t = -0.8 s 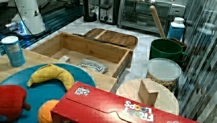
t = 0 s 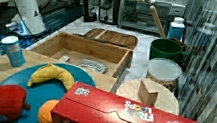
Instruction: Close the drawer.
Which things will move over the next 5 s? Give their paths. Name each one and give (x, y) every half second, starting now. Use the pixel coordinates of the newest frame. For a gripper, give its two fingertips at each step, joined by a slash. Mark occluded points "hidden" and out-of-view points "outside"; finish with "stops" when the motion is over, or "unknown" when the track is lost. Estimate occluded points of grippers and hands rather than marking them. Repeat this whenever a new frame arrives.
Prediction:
wooden drawer with black handle: (81, 58) (81, 58) (81, 58) (81, 58) (81, 58) (81, 58) (79, 59) (77, 61) (72, 65) (60, 75) (56, 78)
silver candy packet: (93, 66) (93, 66) (93, 66) (93, 66) (93, 66) (93, 66) (91, 68) (89, 70) (88, 71) hidden hidden
robot gripper: outside outside outside outside outside (99, 38)/(101, 39) (97, 40)/(99, 41) (95, 43)/(97, 43) (92, 48)/(94, 49) (83, 59)/(85, 60) (79, 63)/(81, 64)

